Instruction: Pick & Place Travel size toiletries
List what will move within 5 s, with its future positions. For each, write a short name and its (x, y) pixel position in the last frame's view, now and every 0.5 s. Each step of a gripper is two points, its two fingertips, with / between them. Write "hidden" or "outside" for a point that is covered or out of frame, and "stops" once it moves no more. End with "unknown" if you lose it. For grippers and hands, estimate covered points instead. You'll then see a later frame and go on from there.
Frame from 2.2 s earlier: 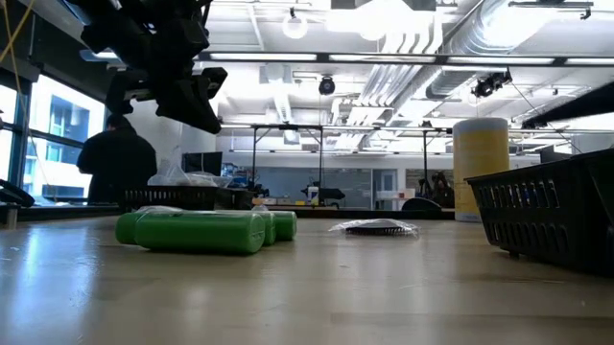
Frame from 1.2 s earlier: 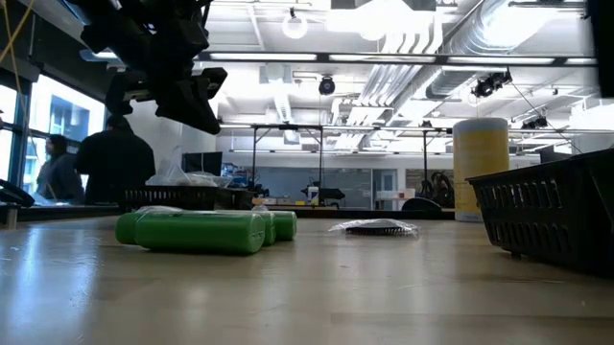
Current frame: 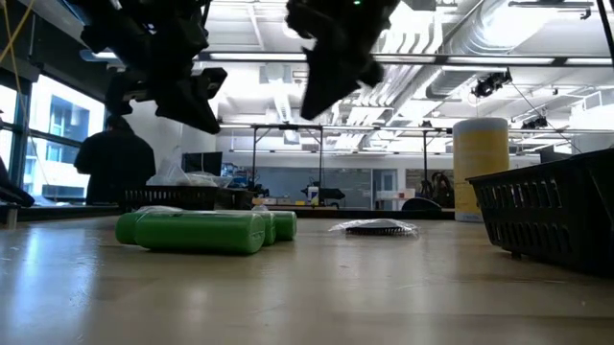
robot's left gripper: (215, 132)/(215, 132) (219, 132)/(219, 132) (234, 125)/(234, 125) (202, 106)/(202, 106) (187, 94)/(187, 94) (184, 94)/(184, 94) (186, 94)/(186, 94) (185, 97)/(185, 97) stops
robot's right gripper: (306, 117)/(309, 118) (278, 110)/(282, 112) (280, 114)/(283, 116) (264, 95)/(268, 98) (256, 88)/(256, 88) (257, 126)/(258, 126) (258, 144)/(258, 144) (264, 159)/(265, 159) (263, 169)/(286, 175) (247, 190)/(277, 199) (244, 219)/(272, 225)

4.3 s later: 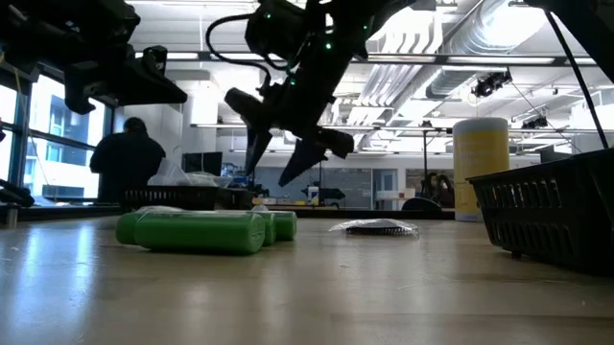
black comb in plastic sleeve: (271, 221) (274, 222) (277, 222) (280, 222) (300, 191) (345, 118) (399, 76) (484, 92) hidden hidden hidden
robot's right gripper: (251, 173)/(282, 183) (242, 207)/(272, 215) (247, 220)/(270, 225) (247, 219)/(263, 223) (248, 192)/(263, 196) (292, 121)/(304, 126) (358, 74)/(367, 79) (418, 108)/(425, 110) (473, 140)/(478, 141) (477, 120)/(481, 123) (407, 127)/(414, 130)

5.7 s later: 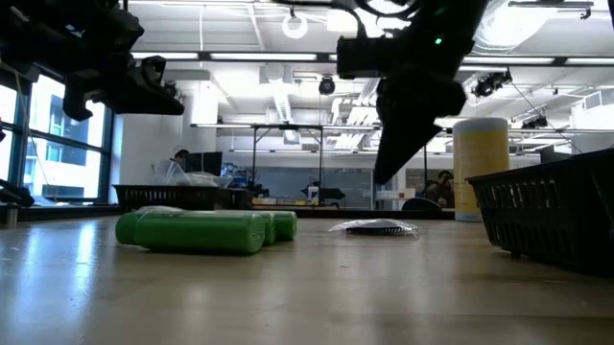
round hairbrush in plastic wrapper: (375, 228) (375, 228) (375, 228) (375, 228) (377, 227) (378, 227) (375, 219) (366, 196) (345, 154) (328, 125) (314, 112)
robot's left gripper: (181, 112)/(181, 112) (181, 112)/(181, 112) (181, 112)/(181, 112) (179, 116)/(179, 116) (177, 118)/(177, 118) (177, 119)/(177, 119) (177, 119)/(177, 119) (176, 120)/(176, 120) (175, 122)/(175, 122) (175, 122)/(175, 122) (198, 95)/(188, 101)
robot's right gripper: (375, 183)/(376, 179) (368, 187)/(374, 186) (372, 197)/(377, 192) (378, 231)/(382, 217) (379, 225)/(383, 215) (376, 221)/(377, 219) (378, 221)/(378, 221) (365, 160)/(365, 160) (353, 110)/(353, 110) (333, 78)/(333, 78) (318, 66)/(318, 66)

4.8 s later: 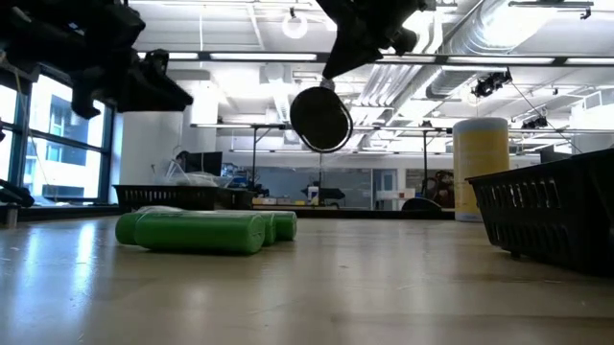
round hairbrush in plastic wrapper: (321, 119) (303, 103) (297, 92) (297, 93) (297, 94) (295, 98) (294, 101) (296, 102) (295, 103) (285, 112) (260, 130)
robot's left gripper: (189, 105)/(183, 109) (214, 93)/(203, 98) (238, 94)/(228, 98) (261, 92)/(253, 95) (280, 91)/(271, 93) (291, 101)/(286, 105) (291, 100)/(287, 104) (289, 102)/(288, 103) (289, 102)/(288, 103) (287, 106)/(286, 107) (283, 110)/(282, 112)
robot's right gripper: (328, 76)/(328, 76) (308, 53)/(308, 53) (305, 51)/(305, 51) (305, 51)/(305, 51) (305, 51)/(305, 51) (301, 51)/(301, 51) (299, 50)/(299, 50) (299, 50)/(299, 50) (299, 50)/(299, 50) (293, 47)/(299, 51) outside

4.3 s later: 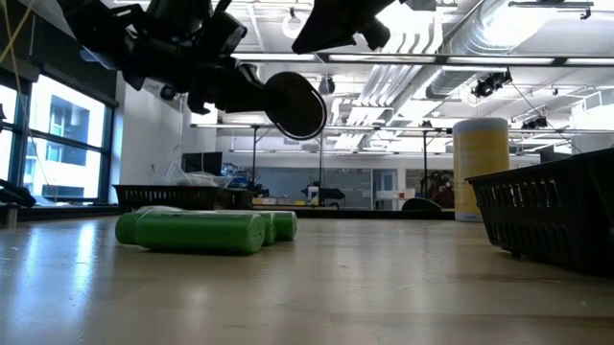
round hairbrush in plastic wrapper: (295, 105) (270, 123) (245, 141) (220, 158) (214, 176) (210, 188) stops
robot's left gripper: (288, 105)/(287, 106) (287, 106)/(286, 107) (252, 138)/(252, 140) (217, 156)/(217, 158) (216, 153)/(214, 162) (213, 141)/(212, 152) (232, 122)/(227, 127) (233, 118)/(224, 122) (217, 123)/(201, 127) (207, 155)/(185, 161) (217, 163)/(197, 169)
robot's right gripper: (297, 49)/(298, 50) outside/(316, 10) outside/(325, 2) (316, 3)/(325, 12) (317, 3)/(325, 12) (319, 8)/(328, 16) (319, 8)/(327, 16) (315, 4)/(323, 14) (303, 23)/(312, 33) (275, 75)/(284, 84) (274, 75)/(283, 83)

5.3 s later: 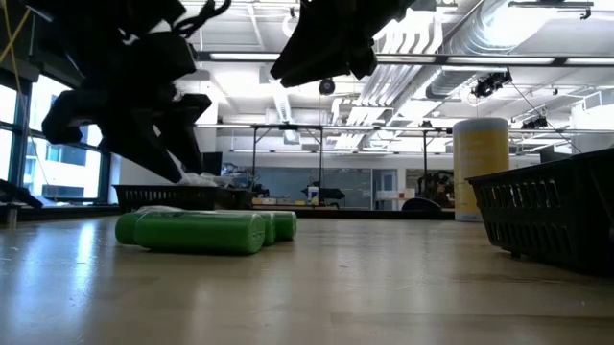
white wrapped soap bar: (173, 218) (173, 218) (173, 218) (173, 218) (173, 218) (173, 218) (173, 218) (173, 218) (182, 215) (196, 206) (224, 124)
robot's left gripper: (201, 172)/(180, 179) (159, 149)/(133, 159) (141, 140)/(116, 155) (125, 153)/(101, 166) (135, 176)/(106, 195) (149, 190)/(118, 206) (154, 212)/(123, 231) (170, 213)/(144, 232) (164, 222)/(161, 224) (183, 200)/(182, 201) (198, 114)/(198, 114)

